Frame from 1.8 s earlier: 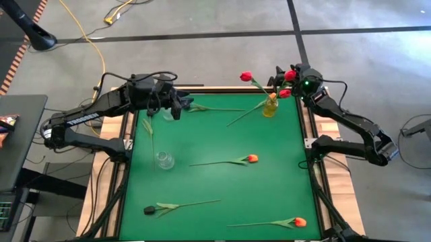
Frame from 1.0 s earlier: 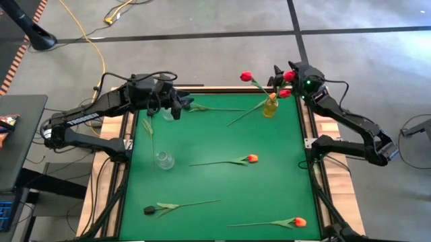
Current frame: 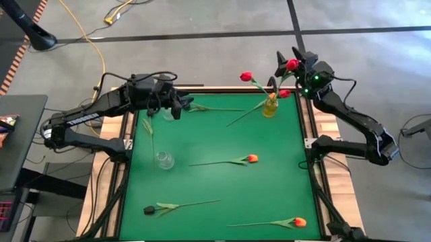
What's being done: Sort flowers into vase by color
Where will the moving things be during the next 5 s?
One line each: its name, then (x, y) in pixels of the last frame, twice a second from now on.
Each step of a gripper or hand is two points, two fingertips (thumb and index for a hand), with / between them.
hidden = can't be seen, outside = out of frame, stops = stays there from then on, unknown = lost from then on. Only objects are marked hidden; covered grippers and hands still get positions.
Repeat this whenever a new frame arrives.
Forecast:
red tulip: (282, 81) (282, 82) (281, 83) (281, 83) (281, 83) (280, 85) (281, 84) (280, 85) (279, 86) (276, 90) (277, 95)
hand on the left: outside outside outside outside (366, 7)/(361, 9) (326, 21)/(321, 23) (284, 23)/(279, 26) (259, 39)/(255, 42) (240, 59)/(237, 62) (234, 74)/(231, 78) (232, 70)/(228, 74)
hand on the right: outside outside outside outside (398, 62)/(400, 66) (359, 72)/(357, 77) (328, 67)/(328, 72) (325, 72)/(324, 78) (318, 67)/(319, 72) (306, 59)/(306, 65) (310, 62)/(311, 67)
robot's right gripper: (277, 52)/(292, 48) (278, 52)/(290, 48) (279, 52)/(288, 49) (278, 52)/(289, 49) (275, 55)/(290, 51) (274, 57)/(289, 53) (274, 56)/(289, 51) (277, 54)/(287, 51) (281, 53)/(283, 52) (278, 53)/(285, 51) (277, 53)/(289, 49)

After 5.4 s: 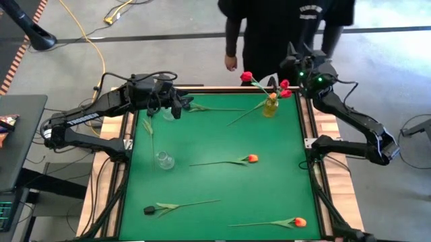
orange tulip: (229, 161) (229, 161) (229, 161) (229, 161) (229, 161) (229, 161) (229, 159) (231, 149) (232, 139) (220, 121) (190, 91)
hand on the left: (236, 67)/(233, 71) (258, 55)/(254, 58) (280, 43)/(275, 46) (303, 34)/(299, 37) (335, 35)/(331, 39) (367, 37)/(363, 41) (391, 37)/(387, 42) (382, 33)/(379, 37) (373, 29)/(370, 33) (369, 29)/(366, 33) (374, 29)/(370, 33)
hand on the right: (319, 66)/(319, 71) (328, 72)/(328, 78) (337, 78)/(337, 84) (347, 81)/(347, 87) (364, 67)/(364, 73) (381, 53)/(380, 59) (393, 41)/(391, 47) (384, 36)/(380, 43) (375, 32)/(370, 38) (371, 29)/(368, 35) (377, 27)/(376, 33)
robot's left gripper: (189, 93)/(193, 98) (190, 96)/(194, 102) (192, 100)/(194, 107) (206, 112)/(206, 119) (219, 135)/(219, 142) (228, 150)/(227, 158) (227, 158)/(227, 166) (225, 159)/(225, 164) (226, 152)/(226, 152) (217, 132)/(217, 132) (190, 95)/(190, 95)
robot's right gripper: (289, 43)/(301, 43) (290, 45)/(299, 37) (274, 76)/(277, 63) (256, 131)/(254, 115) (258, 164)/(260, 151) (262, 173)/(263, 160) (264, 173)/(266, 161) (264, 172)/(266, 160) (260, 164)/(263, 152) (258, 161)/(261, 150) (251, 154)/(255, 143)

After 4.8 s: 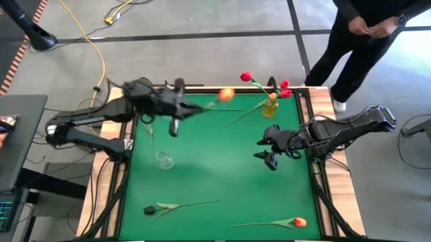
orange tulip: (206, 108) (173, 76) (158, 68) (159, 69) (161, 72) (162, 77) (164, 79) (163, 85) (162, 88) (161, 91) (163, 92)
hand on the left: (369, 30)/(365, 34) (387, 24)/(382, 28) (407, 13)/(403, 18) (418, 8)/(416, 12) (417, 10)/(415, 15) (407, 17)/(402, 26) (411, 11)/(407, 17) (412, 5)/(407, 11) outside outside outside
hand on the right: (371, 28)/(370, 34) (389, 23)/(387, 28) (412, 14)/(410, 19) (426, 9)/(424, 13) outside (410, 17)/(408, 22) (412, 17)/(409, 22) (412, 11)/(409, 16) outside outside outside
robot's left gripper: (204, 110)/(204, 110) (169, 73)/(169, 73) (157, 74)/(157, 74) (161, 74)/(161, 74) (162, 73)/(162, 73) (163, 81)/(163, 81) (164, 81)/(164, 81) (163, 89)/(163, 89) (165, 94)/(165, 94) (165, 94)/(166, 96) (165, 93)/(169, 97)

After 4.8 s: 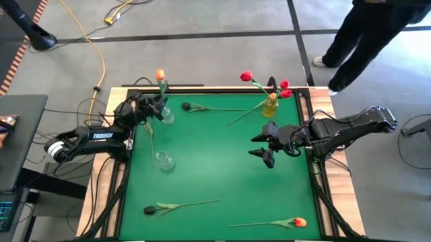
robot's left gripper: (164, 94)/(168, 97) (169, 93)/(175, 98) (160, 100)/(166, 107) (164, 116)/(168, 124) (172, 130)/(172, 138) (195, 135)/(194, 146) (221, 122)/(224, 133) (233, 117)/(239, 124) (235, 114)/(241, 122) (230, 121)/(236, 128) (228, 123)/(233, 129)

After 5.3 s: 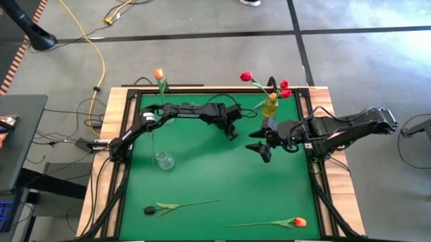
orange tulip: (255, 109) (253, 111) (242, 122) (233, 135) (231, 139) (231, 140) (231, 140) (231, 140) (234, 138) (242, 133) (249, 136)
robot's left gripper: (225, 125)/(229, 130) (227, 128)/(227, 128) (217, 133)/(217, 133) (201, 149)/(201, 149) (202, 151)/(202, 159) (216, 144)/(220, 152) (216, 138)/(221, 145) (216, 143)/(219, 150) (212, 148)/(213, 151) (221, 143)/(221, 143) (223, 134)/(223, 134)
robot's right gripper: (245, 146)/(249, 136) (248, 158)/(250, 147) (255, 174)/(255, 163) (254, 171)/(258, 162) (253, 179)/(259, 171) (258, 185)/(262, 174) (259, 185)/(261, 173) (254, 180)/(258, 168) (251, 177)/(255, 166) stops

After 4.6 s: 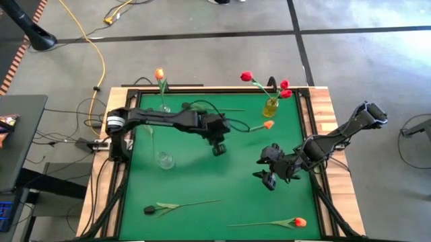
orange tulip: (244, 132) (251, 137) (257, 144) (255, 157) (266, 164) (273, 147) (241, 124) (221, 109) (214, 102) stops
robot's left gripper: (224, 140)/(224, 140) (222, 134)/(222, 134) (223, 144)/(223, 144) (230, 155)/(230, 155) (236, 162)/(236, 162) (240, 153)/(240, 153) (217, 130)/(217, 130) (195, 127)/(195, 127) (205, 136)/(205, 136) stops
robot's right gripper: (253, 175)/(257, 164) (252, 174)/(256, 163) (244, 171)/(247, 161) (237, 170)/(237, 158) (239, 167)/(236, 152) (241, 171)/(237, 155) (238, 163)/(236, 146) (228, 161)/(225, 142) (209, 139)/(211, 121) (209, 139)/(211, 123) (205, 135)/(207, 122)

